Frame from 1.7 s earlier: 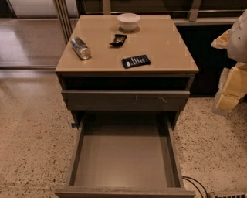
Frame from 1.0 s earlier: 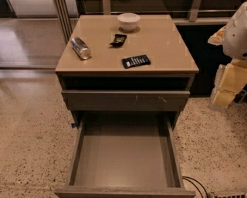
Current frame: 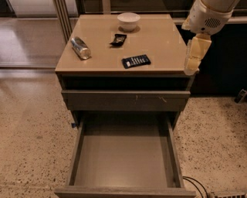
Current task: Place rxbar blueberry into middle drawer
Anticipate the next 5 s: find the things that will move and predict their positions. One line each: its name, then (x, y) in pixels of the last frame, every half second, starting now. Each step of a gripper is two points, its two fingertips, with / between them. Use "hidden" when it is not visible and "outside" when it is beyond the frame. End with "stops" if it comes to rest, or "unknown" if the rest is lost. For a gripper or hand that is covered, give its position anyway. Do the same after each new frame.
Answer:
robot gripper with yellow fingers: (189, 73)/(183, 27) (183, 69)/(180, 29) (173, 65)/(172, 27) (162, 63)/(161, 26) (152, 64)/(149, 28) (148, 67)/(146, 32) (145, 69)/(142, 35) (143, 71)/(139, 38) (141, 72)/(137, 40) (141, 73)/(136, 42) (140, 74)/(136, 43)

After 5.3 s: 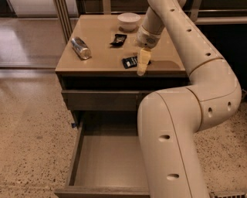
dark blue RXBAR snack bar: (136, 61) (136, 61) (136, 61) (136, 62) (136, 62) (136, 62) (137, 64) (138, 64) (138, 65) (136, 59) (132, 55)
robot gripper with yellow fingers: (140, 74)/(135, 44) (140, 75)/(135, 46) (140, 75)/(135, 46) (138, 74)/(134, 50) (137, 73)/(132, 53) (135, 72)/(132, 56) (135, 72)/(132, 58) (135, 72)/(132, 58) (135, 71)/(132, 58) (133, 66)/(130, 53) (129, 61)/(126, 49)

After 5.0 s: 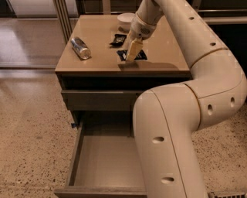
dark blue RXBAR snack bar: (132, 55) (127, 51) (123, 48) (120, 54) (118, 61) (116, 71) (117, 92) (117, 106) (117, 114) (119, 134) (122, 154)
robot gripper with yellow fingers: (129, 61)/(126, 49) (125, 57)/(122, 44) (120, 55)/(116, 41) (118, 61)/(113, 46) (116, 68)/(110, 52) (115, 79)/(109, 62) (116, 101)/(110, 83) (115, 115)/(110, 98) (115, 122)/(110, 106) (117, 142)/(113, 126) (119, 161)/(116, 146)

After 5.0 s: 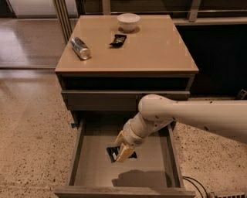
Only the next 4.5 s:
dark blue RXBAR snack bar: (122, 154) (121, 161) (120, 163) (122, 159) (122, 161) (120, 167) (120, 167) (120, 167) (120, 166) (120, 164)
robot gripper with yellow fingers: (119, 161)/(116, 146) (118, 168)/(115, 153) (118, 171)/(115, 155) (118, 167)/(117, 152) (118, 167)/(118, 154) (116, 173)/(117, 160) (115, 172)/(117, 160) (116, 172)/(117, 160) (115, 171)/(117, 158) (115, 170)/(117, 157)

